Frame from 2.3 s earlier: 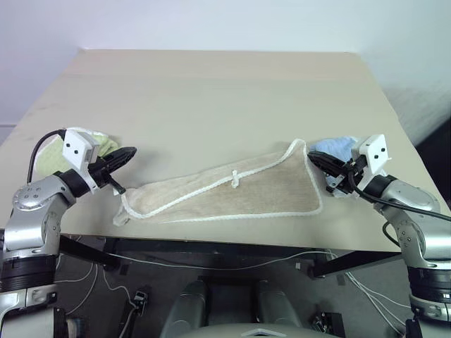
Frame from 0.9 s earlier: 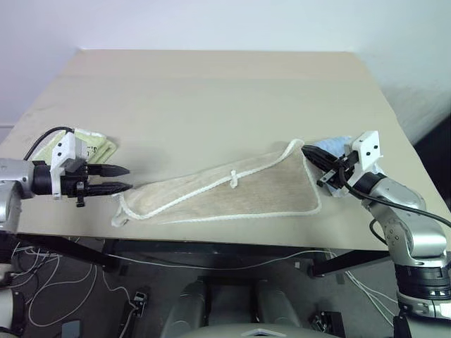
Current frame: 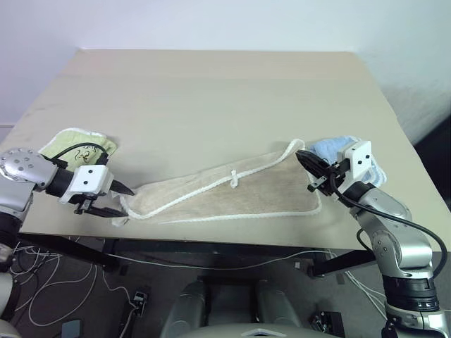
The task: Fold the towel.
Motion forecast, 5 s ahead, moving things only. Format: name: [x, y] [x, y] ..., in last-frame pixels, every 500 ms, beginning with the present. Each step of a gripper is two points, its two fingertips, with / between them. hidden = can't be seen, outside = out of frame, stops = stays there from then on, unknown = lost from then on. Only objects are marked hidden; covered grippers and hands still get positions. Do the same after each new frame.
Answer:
beige towel with white trim: [230, 189] [229, 189] [227, 189] [223, 189] [222, 189] [223, 188] [217, 148] [197, 95] [202, 154] [203, 167] [205, 164]
left gripper: [135, 194]/[128, 215] [136, 196]/[134, 202] [138, 192]/[138, 195] [145, 194]/[144, 197] [150, 200]/[149, 203] [152, 198]/[151, 201] [122, 119]/[122, 122] [81, 68]/[83, 71] [95, 150]/[96, 152] [107, 147]/[107, 149] [114, 145]/[115, 147]
right gripper: [297, 151]/[295, 154] [294, 146]/[293, 149] [296, 135]/[290, 150] [289, 128]/[289, 150] [276, 131]/[285, 148] [280, 139]/[287, 146] [301, 112]/[303, 115] [315, 83]/[315, 87] [302, 171]/[300, 177] [294, 171]/[293, 178] [291, 153]/[290, 160]

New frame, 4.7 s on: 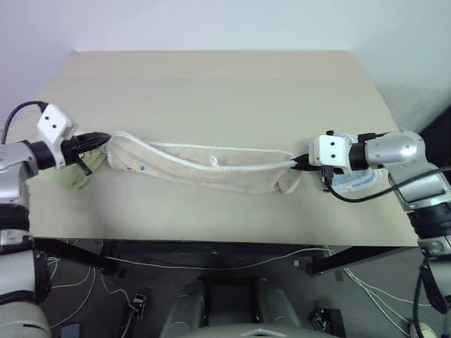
beige towel with white trim: [203, 165] [206, 163] [206, 161] [208, 162] [209, 162] [209, 162] [209, 162] [209, 162] [211, 161] [220, 161] [221, 162]
left gripper: [110, 135]/[111, 137] [116, 151]/[118, 154] [116, 147]/[118, 150] [102, 140]/[122, 156] [93, 128]/[120, 147] [111, 117]/[135, 137] [144, 142]/[159, 165] [141, 147]/[156, 170] stops
right gripper: [292, 160]/[291, 167] [291, 149]/[290, 155] [291, 147]/[291, 152] [288, 141]/[289, 160] [303, 127]/[298, 156] [304, 151]/[292, 170] [290, 182]/[287, 184] [283, 179]/[285, 182] [292, 177]/[295, 181] [302, 177]/[305, 181] [302, 182]/[306, 186]

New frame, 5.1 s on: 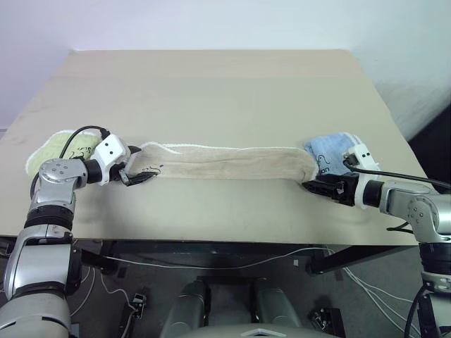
beige towel with white trim: [221, 162] [221, 162] [221, 162] [219, 162] [219, 162] [220, 162] [223, 159] [216, 159] [201, 163] [195, 165] [196, 165]
left gripper: [142, 149]/[156, 173] [144, 132]/[160, 156] [151, 118]/[168, 143] [163, 117]/[179, 143] [166, 121]/[182, 147] [166, 127]/[181, 153] [166, 136]/[181, 161] [168, 140]/[182, 164] [170, 142]/[185, 166] [163, 140]/[180, 160] [141, 139]/[162, 148]
right gripper: [302, 184]/[305, 187] [284, 178]/[289, 183] [275, 173]/[280, 180] [279, 171]/[287, 182] [284, 160]/[292, 181] [290, 163]/[294, 175] [293, 155]/[295, 161] [271, 155]/[272, 159] [234, 169]/[233, 171] [225, 154]/[219, 165] [230, 148]/[229, 151]

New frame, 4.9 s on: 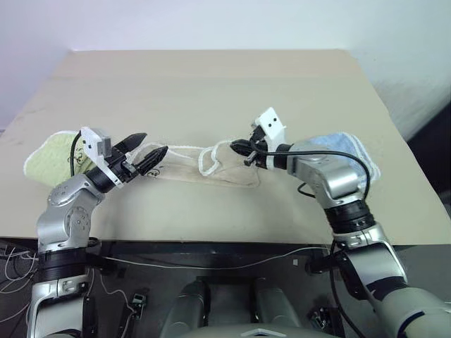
beige towel with white trim: [195, 165] [197, 165] [198, 165] [202, 165] [202, 164] [190, 151] [213, 156] [215, 160] stops
left gripper: [147, 134]/[168, 146] [135, 158]/[149, 158] [141, 165]/[145, 166] [142, 151]/[146, 153] [147, 156]/[151, 157] [133, 120]/[137, 121] [210, 136]/[211, 138] [226, 164]/[229, 170] [204, 146]/[218, 161] [196, 146]/[197, 148] [192, 146]/[193, 149]
right gripper: [231, 143]/[230, 146] [229, 143]/[228, 145] [231, 120]/[230, 123] [235, 120]/[233, 123] [233, 133]/[232, 135] [249, 142]/[247, 144] [261, 142]/[260, 145] [266, 143]/[264, 146] [258, 145]/[256, 147] [230, 152]/[229, 154] [235, 156]/[233, 158]

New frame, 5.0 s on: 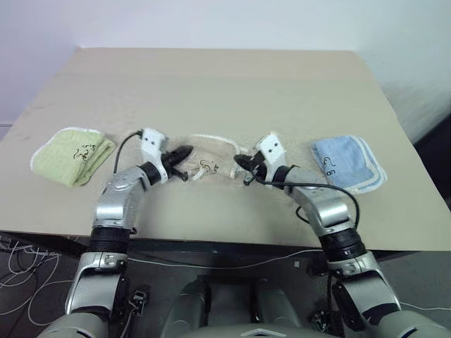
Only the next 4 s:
beige towel with white trim: [213, 161] [214, 161] [205, 161] [201, 161] [240, 139] [305, 104] [338, 118] [347, 134] [354, 146]
left gripper: [192, 146]/[193, 149] [168, 146]/[170, 148] [176, 147]/[178, 149] [179, 151]/[180, 153] [181, 152]/[182, 155] [184, 154]/[185, 156] [195, 157]/[196, 159] [202, 159]/[203, 161] [205, 158]/[206, 160]
right gripper: [235, 156]/[233, 158] [230, 161]/[233, 164] [223, 162]/[228, 167] [216, 159]/[219, 163] [253, 141]/[256, 145] [316, 105]/[318, 110] [362, 117]/[363, 130] [388, 129]/[387, 151] [400, 128]/[403, 149]

